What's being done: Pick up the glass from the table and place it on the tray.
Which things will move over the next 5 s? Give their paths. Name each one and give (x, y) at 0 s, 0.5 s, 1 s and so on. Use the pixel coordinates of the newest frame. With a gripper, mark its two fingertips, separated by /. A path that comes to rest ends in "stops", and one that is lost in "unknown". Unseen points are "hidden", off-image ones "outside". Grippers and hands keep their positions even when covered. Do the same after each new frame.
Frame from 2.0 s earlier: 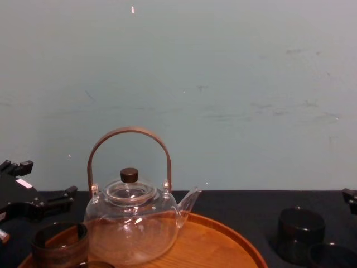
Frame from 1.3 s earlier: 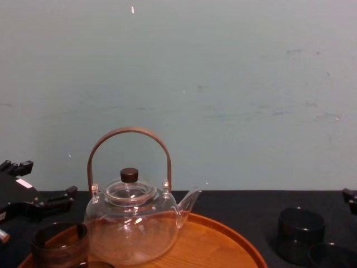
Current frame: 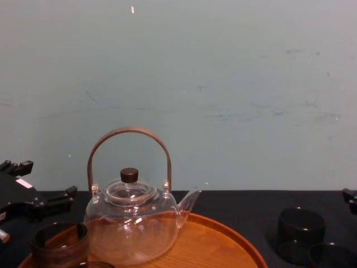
smoky gray glass: (332, 264) (332, 264) (332, 264) (332, 264) (332, 264) (332, 264) (332, 264) (332, 264) (330, 263) (328, 263) (322, 260)
right gripper: (344, 194)/(356, 170) (338, 198)/(356, 173) (323, 209)/(356, 183) (304, 237)/(352, 207) (320, 252)/(355, 223) (327, 267)/(356, 240) outside outside outside (309, 267)/(336, 262) (302, 267)/(331, 256)

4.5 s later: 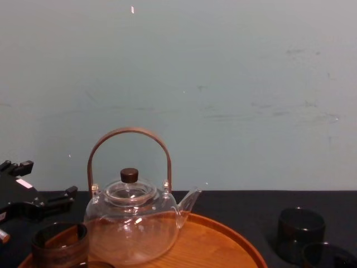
smoky gray glass: (328, 263) (322, 260) (315, 257) (300, 255) (252, 253) (208, 261) (194, 264) (191, 266) stops
right gripper: (309, 267)/(336, 262) (302, 267)/(331, 256) (295, 267)/(325, 249) (279, 267)/(310, 243) (230, 267)/(260, 241) (187, 267)/(216, 255) (174, 267)/(202, 260) (171, 267)/(199, 266) (170, 267)/(200, 265) (171, 267)/(205, 252) (173, 266)/(212, 231)

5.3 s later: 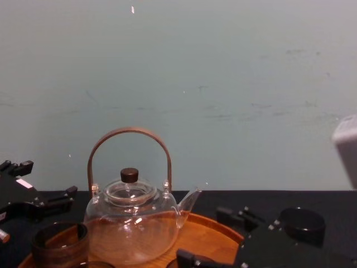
right gripper: (178, 257)/(218, 214) (225, 238)/(262, 200) (271, 260)/(308, 228) (293, 267)/(332, 240) (299, 249)/(344, 228) (295, 236)/(340, 219) (284, 237)/(323, 218) (278, 237)/(312, 218) stops

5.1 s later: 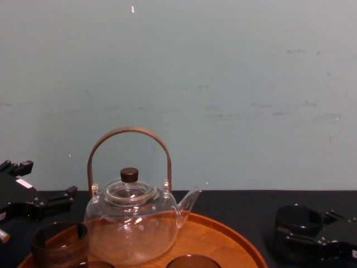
smoky gray glass: (298, 233) (289, 219) (280, 210) (271, 209) (269, 209) (264, 206) (254, 208) (239, 216) (224, 224) (220, 230) (216, 236)
right gripper: (277, 233)/(310, 217) (268, 220)/(301, 201) (259, 212)/(292, 191) (250, 211)/(283, 188) (248, 210)/(280, 188) (242, 208)/(274, 185) (233, 210)/(265, 186) (218, 219)/(249, 195) (203, 229)/(234, 203) (199, 235)/(229, 208) (195, 241)/(225, 214)

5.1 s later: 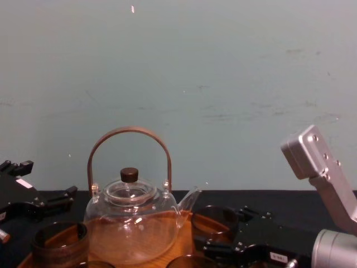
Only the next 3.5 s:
right gripper: (195, 242)/(224, 215) (194, 244)/(226, 213) (204, 228)/(236, 197) (213, 212)/(247, 182) (239, 203)/(274, 174) (277, 205)/(314, 178) (289, 208)/(326, 182) (288, 208)/(325, 182)

